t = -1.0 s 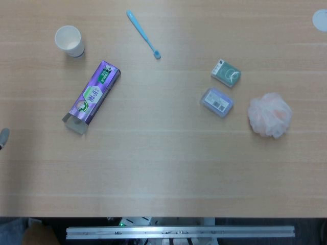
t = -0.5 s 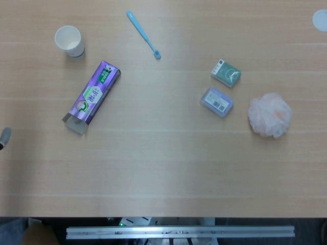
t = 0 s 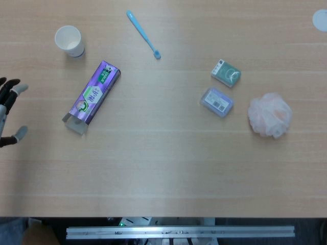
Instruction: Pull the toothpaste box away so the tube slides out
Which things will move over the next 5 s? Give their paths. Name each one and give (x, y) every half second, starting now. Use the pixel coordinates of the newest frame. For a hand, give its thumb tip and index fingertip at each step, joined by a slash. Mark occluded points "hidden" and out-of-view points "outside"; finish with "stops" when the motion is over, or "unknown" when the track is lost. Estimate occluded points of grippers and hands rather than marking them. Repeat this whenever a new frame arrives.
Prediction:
purple toothpaste box: (93, 95) (93, 95) (93, 95) (96, 95) (107, 95) (115, 94) (117, 94) (117, 94) (117, 94) (113, 93) (102, 88)
five-fingered robot hand: (25, 127)/(27, 86) (62, 117)/(55, 88) (75, 121)/(64, 98) (83, 127)/(72, 104) (103, 134)/(98, 106) (112, 132)/(119, 94) (87, 115)/(113, 74) (92, 104)/(118, 74) (95, 93)/(110, 76) (91, 92)/(103, 76) (81, 89)/(91, 74)

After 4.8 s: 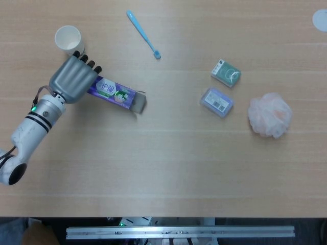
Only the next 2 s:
purple toothpaste box: (106, 89) (97, 88) (92, 83) (88, 99) (85, 111)
toothpaste tube with white cap: hidden (144, 111) (162, 118) stops
five-fingered robot hand: (83, 89)/(95, 73) (77, 89)/(87, 75) (65, 89)/(74, 69) (64, 106)/(72, 73) (63, 119)/(71, 76)

